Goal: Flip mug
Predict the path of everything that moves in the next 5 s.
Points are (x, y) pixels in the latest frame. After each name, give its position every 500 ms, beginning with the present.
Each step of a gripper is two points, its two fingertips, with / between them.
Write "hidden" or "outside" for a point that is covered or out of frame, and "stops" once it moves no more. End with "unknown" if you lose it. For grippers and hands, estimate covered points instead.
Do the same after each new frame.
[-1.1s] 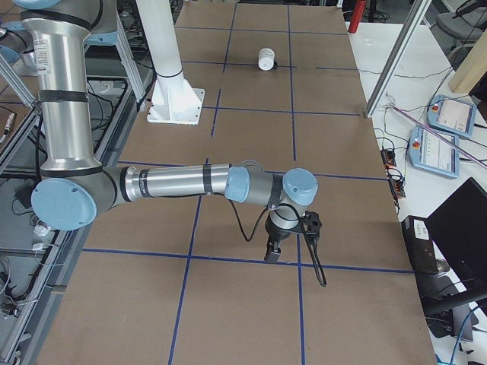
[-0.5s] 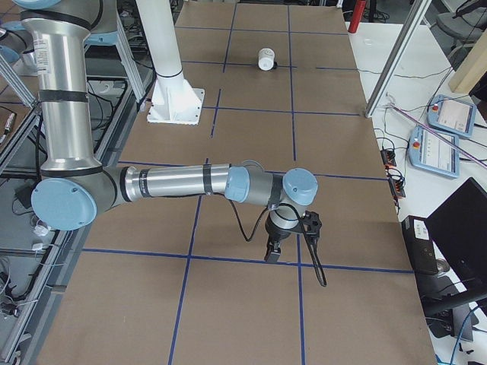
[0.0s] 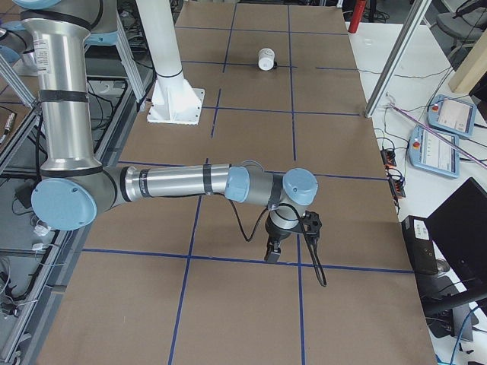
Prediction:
white mug: (266, 59) (266, 59) (266, 59) (266, 59) (266, 60) (265, 60) (268, 59) (273, 57) (277, 57) (275, 66) (268, 80)
left gripper: outside outside outside (275, 32)/(274, 30) (271, 41)/(270, 39) (267, 50)/(266, 47) (269, 53)/(268, 50) (275, 52)/(274, 50) (280, 54)/(279, 52) (279, 66)/(278, 63) (273, 83)/(272, 80)

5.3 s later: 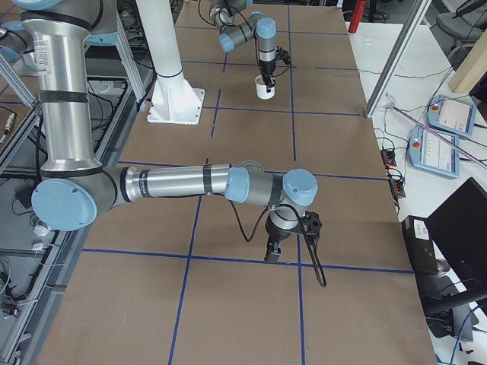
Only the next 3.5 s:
white mug: (265, 87) (261, 96) (258, 103) stops
left gripper: (269, 92)/(269, 89) (267, 100)/(265, 97) (265, 103)/(264, 101) (277, 75)/(276, 73) (286, 52)/(285, 50) outside outside outside

